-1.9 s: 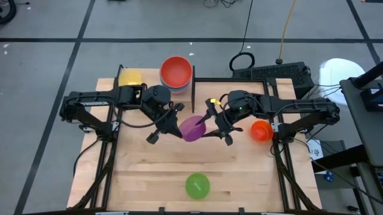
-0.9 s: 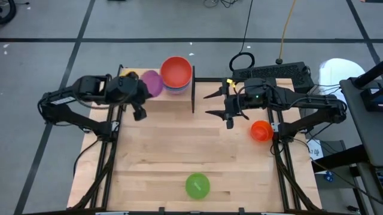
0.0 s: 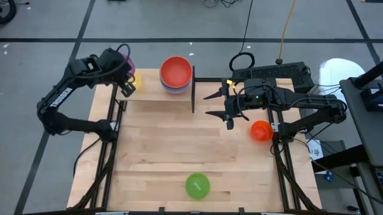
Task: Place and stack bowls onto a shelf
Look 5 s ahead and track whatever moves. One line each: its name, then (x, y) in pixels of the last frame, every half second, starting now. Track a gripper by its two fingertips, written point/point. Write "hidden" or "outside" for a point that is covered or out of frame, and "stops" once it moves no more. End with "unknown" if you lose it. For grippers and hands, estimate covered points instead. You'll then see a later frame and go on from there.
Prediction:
purple bowl: (123, 66) (127, 71) (130, 76) (131, 78) stops
robot's left gripper: (129, 77)/(129, 77) (135, 78)/(135, 78) (137, 83)/(137, 84) (139, 79)/(141, 80) (149, 91)/(150, 92) (157, 116)/(157, 118) (169, 140)/(169, 142) (174, 151)/(174, 152) (183, 154)/(183, 156) (186, 173)/(187, 176) (191, 171)/(192, 173)
robot's right gripper: (205, 111)/(204, 99) (205, 111)/(204, 99) (205, 111)/(204, 99) (205, 111)/(204, 99) (211, 118)/(209, 106) (230, 126)/(231, 117) stops

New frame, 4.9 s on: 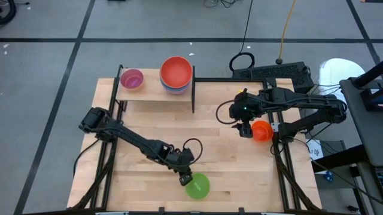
green bowl: (197, 186) (197, 186) (198, 186) (198, 187) (199, 188) (198, 188) (201, 189) (202, 189) (202, 189) (199, 193) (197, 188)
robot's left gripper: (191, 171)/(192, 174) (190, 172)/(191, 175) (190, 173)/(191, 176) (190, 175)/(191, 178) (191, 176)/(192, 179) (191, 176)/(192, 178) (194, 178)/(195, 181) (195, 179)/(196, 182) (196, 180)/(197, 182) (198, 184)/(198, 184) (196, 178)/(196, 178)

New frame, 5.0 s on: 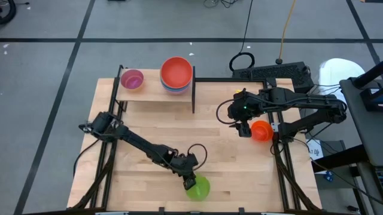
green bowl: (197, 188) (181, 150) (154, 118) (139, 96) (129, 76) (131, 77) stops
robot's left gripper: (196, 178)/(196, 178) (182, 143)/(183, 143) (149, 111)/(149, 111) (131, 90)/(131, 90) (118, 72)/(118, 72) (120, 73)/(120, 73) (118, 74)/(119, 75) (117, 74)/(119, 75) (127, 81)/(129, 81) (128, 78)/(130, 79) (135, 81)/(136, 81)
robot's right gripper: (229, 126)/(228, 116) (229, 126)/(228, 116) (227, 125)/(225, 115) (221, 123)/(220, 113) stops

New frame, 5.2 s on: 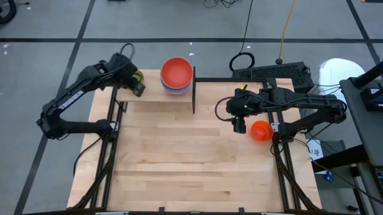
robot's left gripper: (139, 82)/(139, 82) (140, 96)/(140, 96) (141, 106)/(141, 106) stops
robot's right gripper: (225, 120)/(225, 109) (247, 124)/(252, 116) (258, 138)/(264, 132) (247, 139)/(252, 132) (245, 141)/(251, 135) (241, 140)/(247, 135) (241, 127)/(247, 123) (253, 128)/(260, 125) (254, 131)/(260, 127) (250, 135)/(255, 131) (252, 133)/(252, 133)

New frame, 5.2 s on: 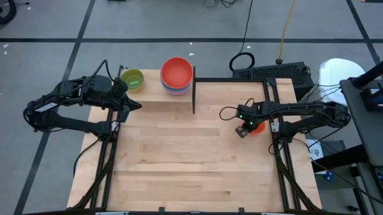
orange bowl: (254, 124) (234, 97) (225, 108) (216, 120) (208, 131) (207, 141) (207, 150) (207, 152) (207, 152) (206, 154) (208, 155)
robot's left gripper: (142, 106)/(142, 107) (142, 106)/(142, 107) (144, 105)/(144, 105) (156, 115)/(156, 115) (174, 123)/(173, 125) (185, 134)/(183, 138) (191, 134)/(188, 138) (194, 136)/(191, 141) (197, 142)/(194, 146) (194, 151)/(190, 155) (199, 154)/(195, 157)
robot's right gripper: (246, 130)/(246, 130) (226, 105)/(226, 105) (209, 96)/(209, 96) (205, 121)/(205, 121) (211, 142)/(211, 142) (216, 156)/(216, 156) (218, 158)/(218, 158) stops

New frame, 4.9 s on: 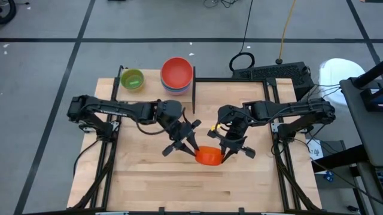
orange bowl: (209, 155) (206, 156) (208, 149) (207, 150) (200, 150) (193, 136) (186, 123) (174, 108) (140, 85) (120, 74) (110, 70)
robot's left gripper: (199, 154)/(195, 157) (195, 157)/(195, 157) (197, 155)/(197, 156) (196, 156)/(196, 156) (190, 162)/(190, 162) (186, 153)/(186, 153) (185, 155)/(185, 155) (169, 119)/(169, 119) (138, 91)/(138, 91) (126, 85)/(126, 85) (119, 77)/(120, 78)
robot's right gripper: (219, 159)/(219, 159) (218, 159)/(218, 159) (218, 159)/(213, 156) (219, 160)/(212, 156) (210, 148)/(204, 142) (211, 138)/(206, 130) (207, 122)/(204, 113) (211, 119)/(208, 109) (211, 116)/(209, 106) stops

